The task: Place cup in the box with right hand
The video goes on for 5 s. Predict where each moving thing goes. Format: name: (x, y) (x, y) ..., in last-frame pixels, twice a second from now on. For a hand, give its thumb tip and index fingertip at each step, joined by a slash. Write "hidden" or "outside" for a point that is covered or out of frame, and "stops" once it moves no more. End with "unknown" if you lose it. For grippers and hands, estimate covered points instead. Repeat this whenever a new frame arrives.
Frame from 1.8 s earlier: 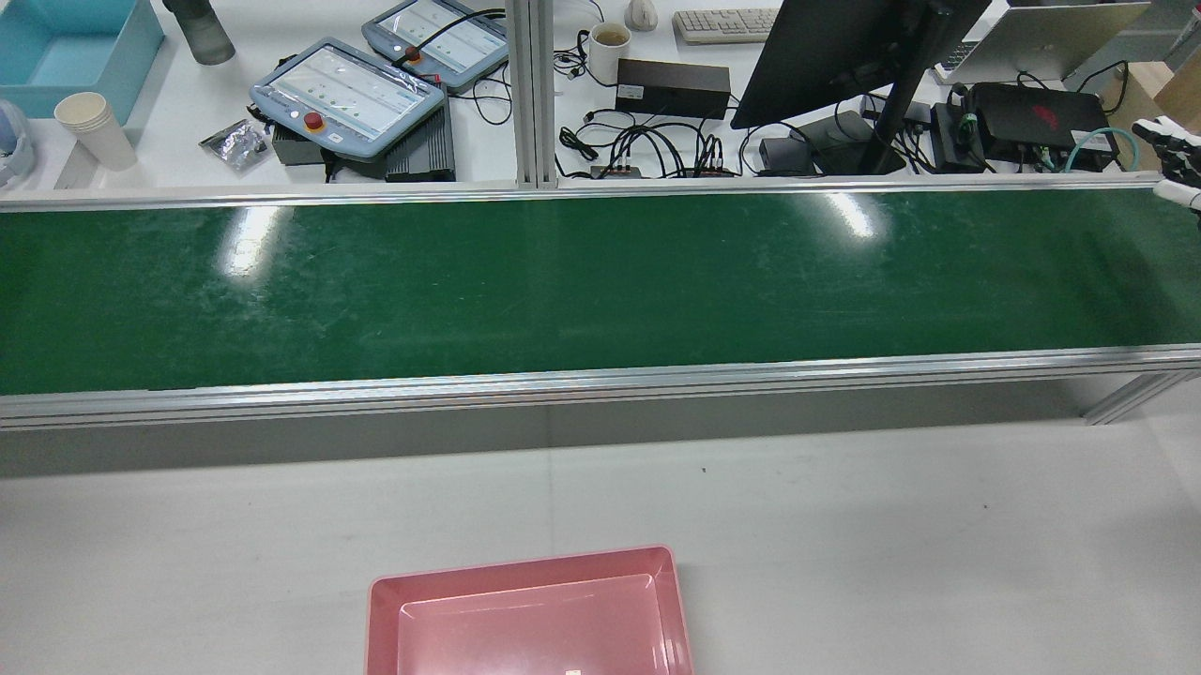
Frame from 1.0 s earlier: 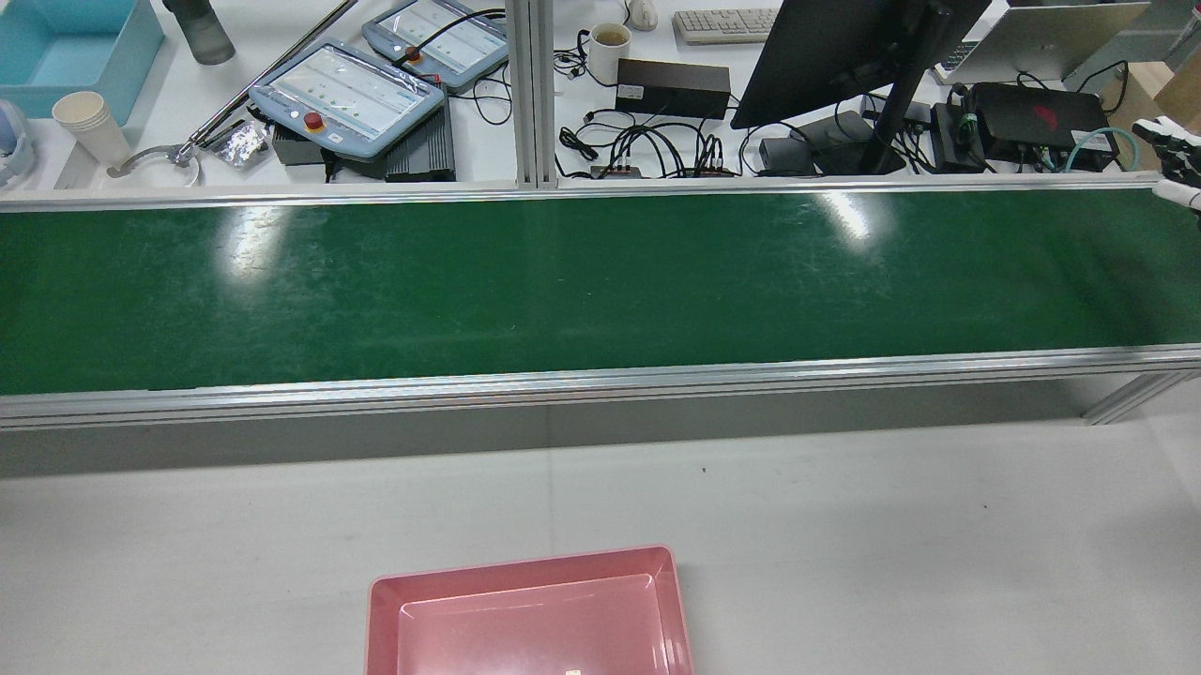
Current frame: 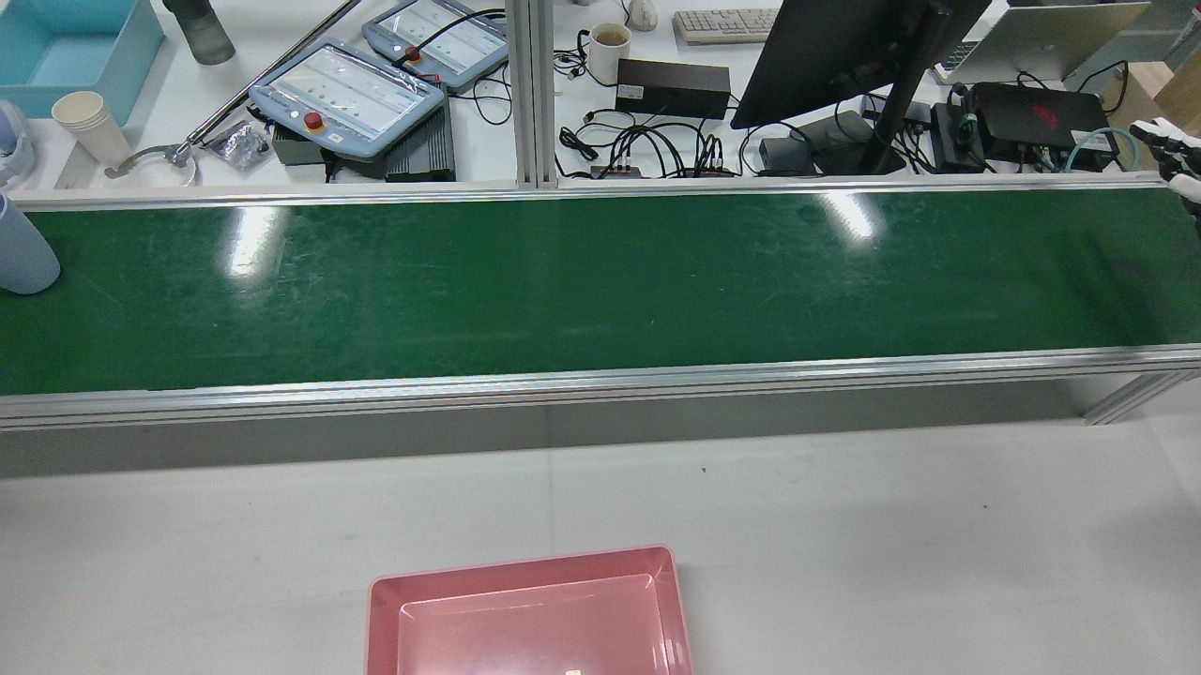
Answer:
blue plastic cup: (6, 242) (77, 236) (161, 234) (241, 232) (323, 228) (408, 226) (492, 224) (573, 222) (654, 220) (726, 218) (798, 216)
right robot hand: (1171, 182)/(1132, 128) (1142, 171)/(1107, 118) (1121, 166)/(1098, 103) (1101, 181)/(1091, 103) (1092, 188)/(1089, 103) (1097, 186)/(1090, 102) (1096, 184)/(1087, 101) (1085, 189)/(1074, 108) (1071, 196)/(1058, 119) (1066, 200)/(1053, 123) (1064, 199)/(1046, 127)

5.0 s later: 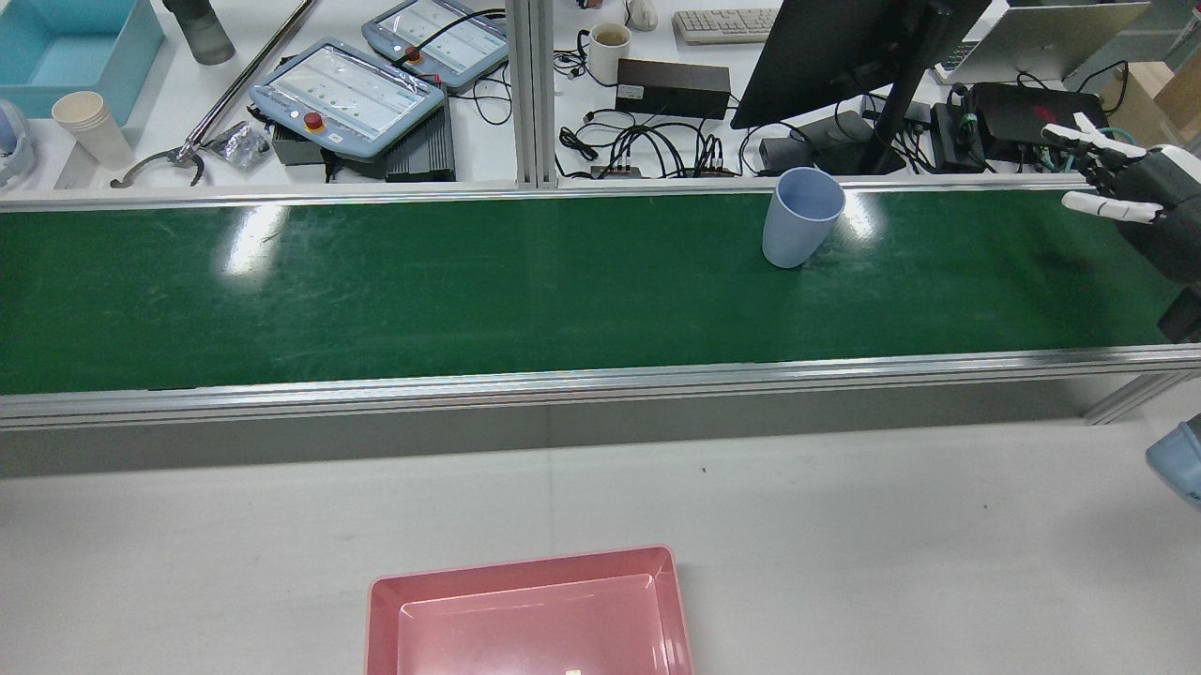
blue plastic cup: (801, 216) (868, 214) (936, 212) (999, 212) (1022, 211) (1020, 184) (942, 168) (746, 316) (627, 477) (593, 556) (562, 589)
right robot hand: (1064, 199)/(1045, 128) (1037, 218)/(1017, 146) (1021, 228)/(996, 157) (1009, 234)/(986, 163) (1002, 229)/(979, 178) (990, 194)/(957, 138) (909, 191)/(865, 119) (715, 361)/(667, 277) (597, 532)/(547, 429) (562, 613)/(514, 491) (554, 625)/(509, 500)

